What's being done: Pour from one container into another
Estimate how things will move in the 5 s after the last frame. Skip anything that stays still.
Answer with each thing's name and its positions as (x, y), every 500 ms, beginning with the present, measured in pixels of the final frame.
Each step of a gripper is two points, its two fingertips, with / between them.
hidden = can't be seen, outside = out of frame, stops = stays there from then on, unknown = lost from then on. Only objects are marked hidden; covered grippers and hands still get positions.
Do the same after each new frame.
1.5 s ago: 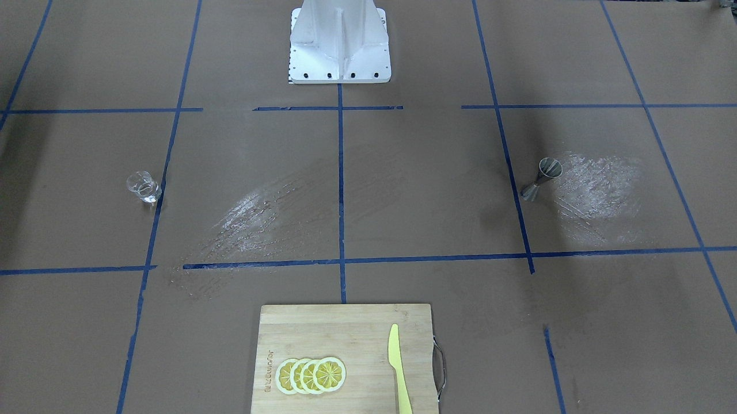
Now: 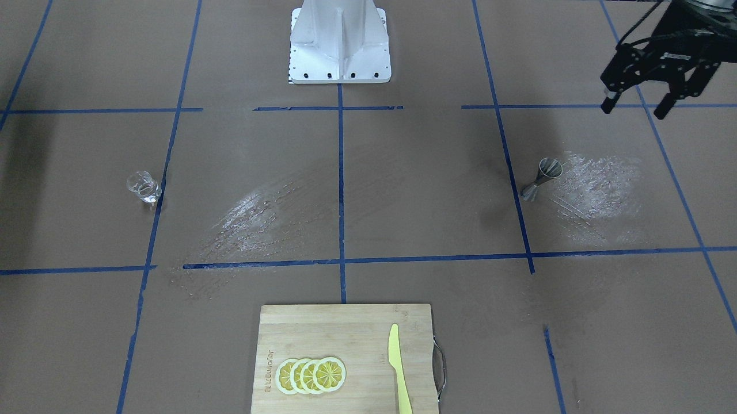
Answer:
robot's left gripper: (654, 119)/(606, 113) (589, 115)/(549, 114) (554, 129)/(520, 134) (557, 153)/(522, 160) (551, 168)/(517, 175) (556, 171)/(522, 179) (557, 174)/(525, 182) (556, 180)/(525, 188) (556, 186)/(531, 193) (544, 194)/(536, 196) (549, 190)/(540, 192)
robot's right gripper: outside outside outside (9, 109)/outside (56, 95)/(4, 93) (98, 107)/(48, 102) (113, 112)/(63, 107) (118, 113)/(67, 107) (122, 112)/(72, 107) (123, 114)/(73, 108) (129, 124)/(81, 117)

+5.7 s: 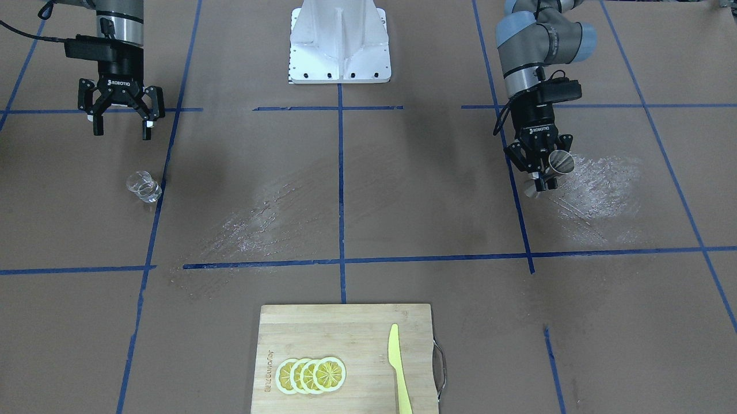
small clear glass cup: (144, 187) (144, 187) (144, 187) (144, 187) (144, 187) (145, 187) (148, 183) (157, 180) (177, 179) (198, 178) (223, 159)
steel double-cone jigger: (550, 173) (548, 173) (547, 173) (548, 174) (548, 175) (547, 176) (544, 175) (525, 174) (465, 171) (406, 167) (373, 152)
robot's left gripper: (550, 190)/(540, 191) (550, 192)/(540, 193) (551, 193)/(542, 194) (553, 194)/(543, 195) (553, 195)/(543, 196) (551, 195)/(541, 196) (548, 195)/(538, 196) (536, 196)/(526, 196) (472, 199)/(461, 198) (407, 188)/(397, 185) (367, 171)/(358, 166)
robot's right gripper: (147, 152)/(104, 149) (157, 165)/(115, 163) (160, 175)/(119, 172) (160, 190)/(119, 186) (164, 197)/(124, 193) (164, 200)/(131, 199) (162, 201)/(138, 201) (166, 195)/(142, 195) (187, 190)/(161, 193) (212, 194)/(185, 199) (239, 181)/(213, 188)

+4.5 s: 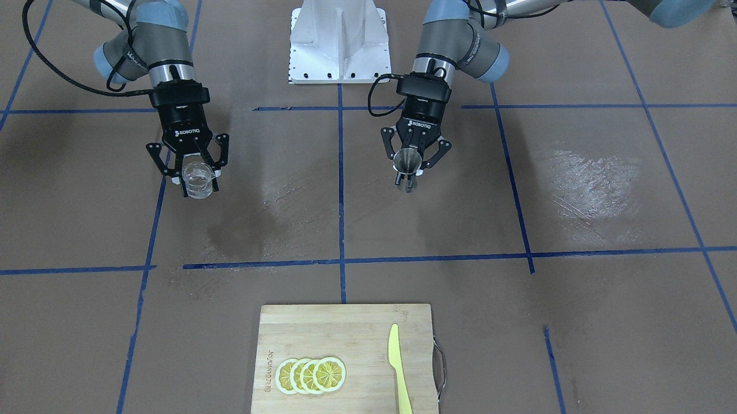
small clear glass cup: (197, 178) (222, 159) (240, 148) (251, 142) (263, 135) (270, 133) (275, 134) (276, 134) (276, 133) (276, 131) (279, 128)
steel double-cone jigger: (408, 168) (374, 152) (352, 148) (338, 150) (325, 153) (315, 153) stops
robot's left gripper: (409, 188)/(399, 186) (368, 172)/(359, 166) (339, 169)/(332, 163) (325, 175)/(318, 169) (316, 172)/(309, 166) (313, 173)/(306, 166) stops
robot's right gripper: (211, 194)/(184, 198) (238, 183)/(212, 189) (260, 159)/(234, 164) (272, 153)/(247, 158) (273, 151)/(251, 156) (278, 150)/(259, 154) (279, 151)/(261, 155) (281, 150)/(265, 153) stops

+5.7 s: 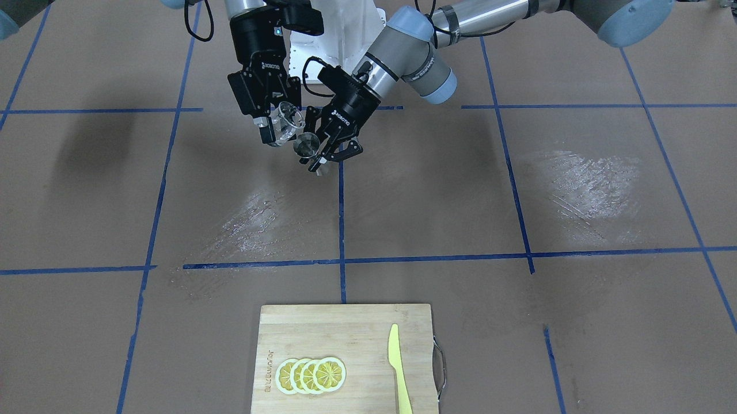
small clear glass cup: (283, 123) (252, 123) (221, 124) (189, 126) (156, 137) (129, 146) (118, 151) (107, 156) (111, 156) stops
steel double-cone jigger: (311, 151) (327, 154) (343, 157) (375, 162) (474, 174) (549, 182) (553, 176) (557, 171) (549, 170) (543, 169) (541, 170)
robot's left gripper: (309, 170)/(302, 164) (319, 172)/(311, 166) (342, 180)/(334, 173) (403, 202)/(394, 197) (497, 204)/(487, 200) (561, 203)/(552, 202) (566, 195)/(557, 195) (557, 189)/(549, 189) (547, 186)/(539, 187) stops
robot's right gripper: (289, 142)/(270, 144) (272, 133)/(246, 135) (231, 139)/(199, 141) (185, 154)/(154, 154) (150, 162)/(122, 160) (146, 166)/(120, 164) (136, 174)/(112, 174) (124, 175)/(100, 174) (121, 175)/(96, 173) (130, 174)/(105, 173) (133, 174)/(108, 173)

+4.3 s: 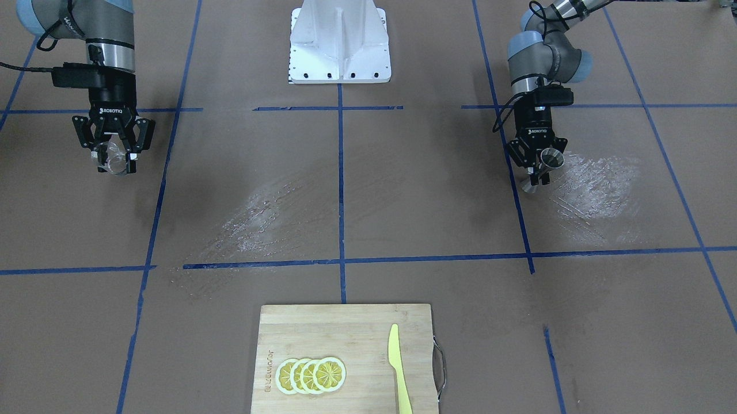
small clear glass cup: (114, 156) (116, 157) (118, 157) (120, 157) (122, 157) (125, 157) (127, 158) (130, 159) (134, 160) (140, 162) (145, 163)
robot's left gripper: (544, 186)/(536, 186) (543, 185)/(534, 185) (542, 184)/(532, 185) (542, 184)/(529, 184) (549, 180)/(518, 181) (548, 171)/(511, 170) (545, 151)/(509, 145) (543, 125)/(508, 117) (541, 119)/(506, 109) stops
robot's right gripper: (128, 175)/(103, 173) (133, 174)/(108, 173) (133, 175)/(109, 173) (134, 175)/(110, 173) (135, 174)/(111, 173) (137, 174)/(113, 173) (139, 175)/(116, 174) (141, 176)/(118, 175) (145, 175)/(123, 174) (151, 177)/(129, 176) (156, 179)/(135, 177)

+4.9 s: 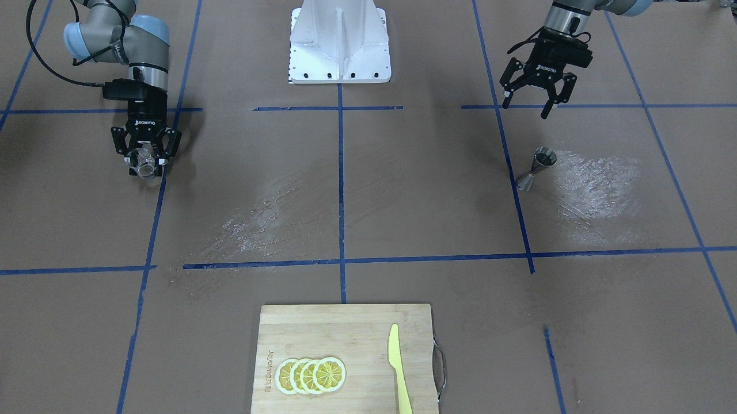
robot's left gripper: (541, 118)/(505, 109) (540, 118)/(505, 108) (541, 119)/(505, 109) (540, 119)/(505, 109) (537, 116)/(501, 105) (526, 96)/(490, 84) (515, 81)/(476, 69) (524, 93)/(476, 79) (547, 129)/(495, 110) (690, 206)/(632, 182) outside
robot's right gripper: (156, 178)/(135, 177) (156, 179)/(134, 177) (159, 178)/(132, 176) (160, 177)/(130, 176) (165, 172)/(125, 170) (162, 156)/(121, 155) (159, 125)/(119, 125) (151, 84)/(107, 80) (124, 91)/(73, 88) (36, 140)/outside outside

